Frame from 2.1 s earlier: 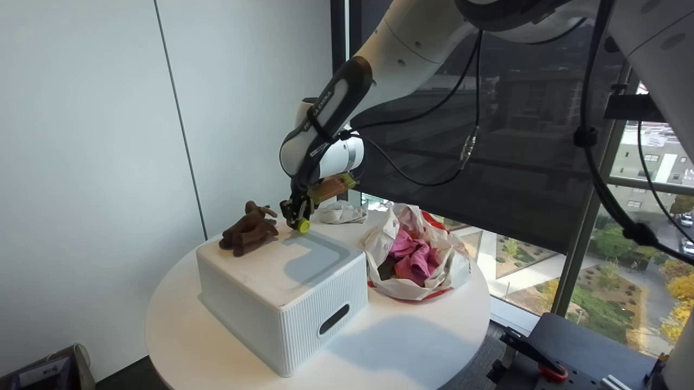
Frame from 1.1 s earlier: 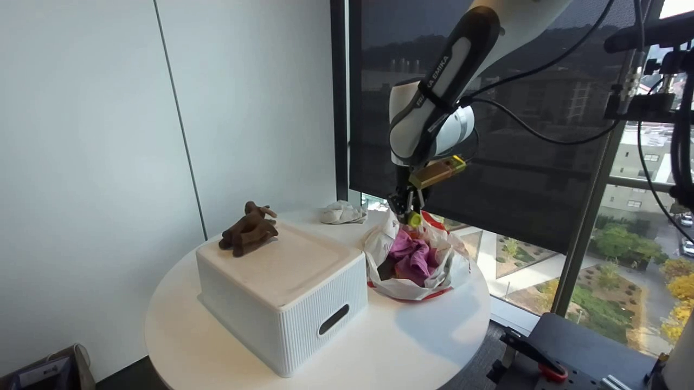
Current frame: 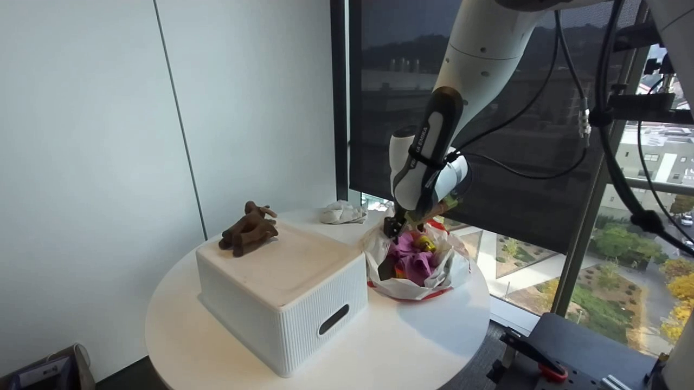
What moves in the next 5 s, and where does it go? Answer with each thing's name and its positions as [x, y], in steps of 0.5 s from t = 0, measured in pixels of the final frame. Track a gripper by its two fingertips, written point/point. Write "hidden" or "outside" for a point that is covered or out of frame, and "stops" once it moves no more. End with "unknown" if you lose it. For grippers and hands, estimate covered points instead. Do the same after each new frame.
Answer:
brown plush animal: [249, 230] [249, 230] [249, 230] [249, 230] [249, 230] [246, 231] [242, 233] [261, 225] [307, 204] [375, 200] [420, 221]
gripper: [419, 231]/[397, 243] [399, 212]/[376, 225] [332, 203]/[304, 213] [291, 212]/[263, 222] [270, 221]/[242, 230] [265, 226]/[241, 235] [259, 227]/[250, 230] [275, 223]/[272, 224] [316, 198]/[314, 198] [385, 187]/[383, 188] [439, 211]/[437, 211]

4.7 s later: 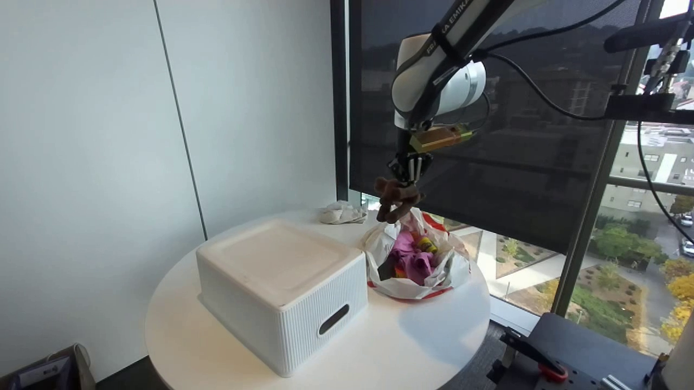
brown plush animal: [398, 199] [428, 231] [415, 252] [414, 255] [413, 256] [413, 253] stops
gripper: [408, 191]/[406, 191] [442, 222]/[440, 223] [427, 243]/[425, 243] [421, 241]/[419, 242] [425, 257]/[423, 258] [436, 220]/[424, 232] [416, 216]/[400, 234] [407, 261]/[396, 280] [410, 274]/[404, 294] [406, 268]/[402, 289] [408, 278]/[404, 298]

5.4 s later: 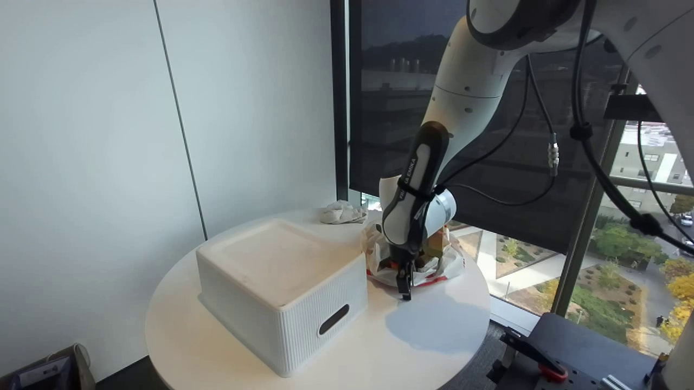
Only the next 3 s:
brown plush animal: [415, 249] [416, 251] [417, 252] [414, 246] hidden [402, 236] [393, 246]
white and red plastic bag: [412, 251] [412, 254] [414, 256] [409, 252] [401, 241] [397, 248] [396, 256]
gripper: [410, 286]/[407, 299] [410, 294]/[410, 295] [417, 299]/[416, 299] [402, 271]/[402, 271] [379, 204]/[378, 204] [380, 231]/[379, 231] [388, 233]/[382, 233]

